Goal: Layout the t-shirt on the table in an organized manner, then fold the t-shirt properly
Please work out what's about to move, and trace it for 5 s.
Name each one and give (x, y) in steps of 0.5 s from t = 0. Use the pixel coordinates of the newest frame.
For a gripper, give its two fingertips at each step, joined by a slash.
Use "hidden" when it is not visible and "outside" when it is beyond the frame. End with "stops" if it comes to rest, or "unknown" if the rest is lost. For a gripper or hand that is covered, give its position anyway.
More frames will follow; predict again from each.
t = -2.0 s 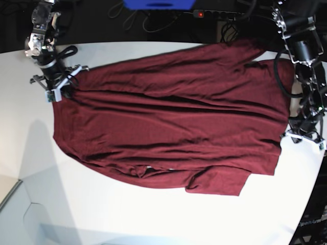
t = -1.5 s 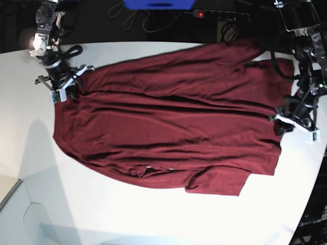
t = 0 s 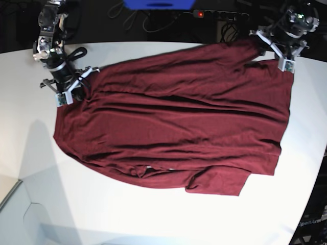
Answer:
dark red t-shirt: (182, 118) (182, 118) (182, 118) (182, 118) (181, 120) (179, 122) (178, 124) (178, 125) (179, 125) (178, 127) (178, 129)
robot's left gripper: (273, 58)/(258, 55) (266, 56)/(252, 52) (262, 59)/(248, 56) (258, 61)/(247, 58) (256, 72)/(256, 72) (264, 102)/(264, 102) (243, 136)/(242, 136) (262, 131)/(244, 123) (287, 81)/(269, 77) (290, 94)/(273, 93) (302, 101)/(285, 100)
robot's right gripper: (82, 100)/(82, 100) (82, 101)/(82, 101) (82, 102)/(81, 102) (82, 102)/(82, 102) (82, 102)/(82, 102) (82, 106)/(82, 106) (82, 105)/(81, 106) (82, 106)/(81, 106) (82, 113)/(82, 114) (76, 117)/(76, 117) (68, 124)/(67, 124)

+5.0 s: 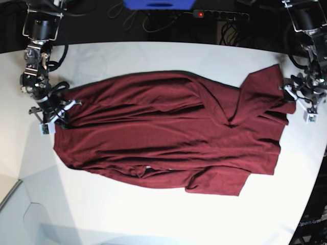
robot's left gripper: (302, 101)/(285, 100) (310, 120)/(292, 118) (287, 90)/(270, 88) (283, 89)/(278, 88) (311, 85)/(310, 85) (314, 85)/(313, 85) (309, 88)/(298, 88) (322, 119)/(309, 119) (258, 155)/(250, 155) (260, 160)/(254, 163) (269, 169)/(262, 173)
robot's right gripper: (68, 124)/(67, 124) (67, 124)/(67, 124) (67, 124)/(67, 124) (67, 124)/(67, 124) (67, 124)/(67, 124) (67, 121)/(67, 121) (62, 118)/(62, 118) (65, 115)/(65, 115) (69, 113)/(68, 113) (68, 113)/(68, 113) (66, 113)/(65, 113)

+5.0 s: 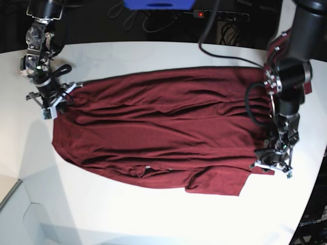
dark red t-shirt: (181, 125) (181, 125) (180, 125) (180, 125) (180, 125) (180, 125) (177, 127) (174, 128) (173, 130) (182, 129) (181, 129)
robot's left gripper: (269, 169)/(262, 173) (275, 189)/(268, 192) (269, 151)/(262, 153) (275, 127)/(269, 129) (277, 126)/(271, 128) (275, 160)/(268, 162) (276, 160)/(269, 162) (262, 163)/(255, 166) (270, 151)/(264, 155) (286, 158)/(281, 162) (287, 164)/(281, 168)
robot's right gripper: (66, 113)/(65, 113) (61, 127)/(61, 127) (100, 149)/(99, 149) (131, 136)/(131, 136) (130, 135)/(130, 135) (127, 152)/(127, 152) (117, 169)/(117, 169) (111, 178)/(111, 178) (114, 162)/(114, 162) (114, 148)/(114, 149) (94, 122)/(93, 122)

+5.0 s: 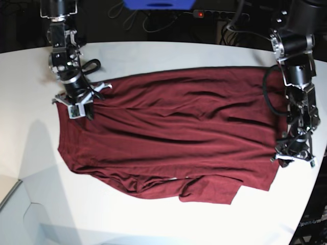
dark red t-shirt: (181, 129) (181, 128) (182, 128) (186, 128) (184, 127) (179, 123) stops
robot's left gripper: (287, 164)/(281, 168) (271, 147)/(264, 149) (277, 129)/(271, 132) (288, 134)/(282, 137) (287, 125)/(280, 127) (294, 121)/(287, 124) (282, 106)/(275, 107) (311, 77)/(304, 78) (309, 74)/(302, 75) (307, 74)/(300, 76) (302, 76)/(302, 76)
robot's right gripper: (94, 122)/(93, 122) (88, 108)/(88, 108) (81, 116)/(81, 116) (75, 103)/(74, 103) (62, 97)/(61, 97) (59, 99)/(59, 99) (67, 106)/(66, 106) (67, 101)/(67, 101) stops

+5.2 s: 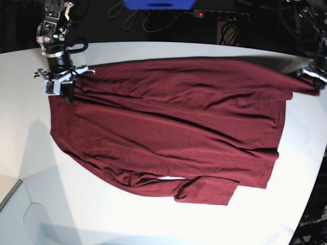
dark red t-shirt: (177, 122) (177, 122) (177, 122) (177, 122) (177, 122) (177, 122) (177, 124) (177, 127) (176, 129) (176, 131) (177, 133)
robot's left gripper: (315, 88)/(314, 88) (323, 98)/(322, 98) (322, 91)/(321, 91) (321, 91)/(321, 91) (322, 88)/(321, 88) (322, 89)/(321, 89) (323, 94)/(322, 94) (326, 111)/(326, 111) (319, 110)/(318, 111) (314, 111)/(314, 111) (316, 118)/(315, 118)
robot's right gripper: (71, 104)/(71, 104) (96, 100)/(96, 100) (110, 87)/(99, 90) (111, 72)/(98, 75) (112, 71)/(100, 73) (101, 70)/(100, 70) (98, 84)/(98, 84) (93, 97)/(92, 97) (97, 113)/(96, 113) (91, 119)/(91, 119) (91, 115)/(90, 116)

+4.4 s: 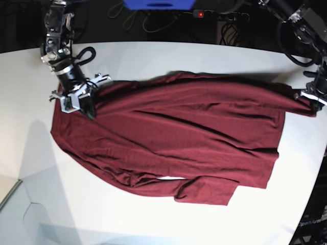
robot's left gripper: (314, 111)/(313, 111) (316, 115)/(315, 115) (306, 117)/(305, 117) (290, 115)/(289, 115) (286, 104)/(285, 104) (300, 99)/(282, 103) (291, 90)/(272, 94) (285, 89)/(277, 91) (298, 101)/(296, 101) (301, 109)/(299, 109) (310, 123)/(309, 123)
robot's right gripper: (94, 118)/(94, 118) (91, 115)/(90, 115) (78, 118)/(78, 118) (75, 117)/(75, 117) (75, 116)/(75, 116) (76, 116)/(75, 116) (76, 116)/(75, 116) (76, 116)/(75, 116) (76, 116)/(75, 116) (86, 106)/(85, 107) (105, 89)/(92, 94)

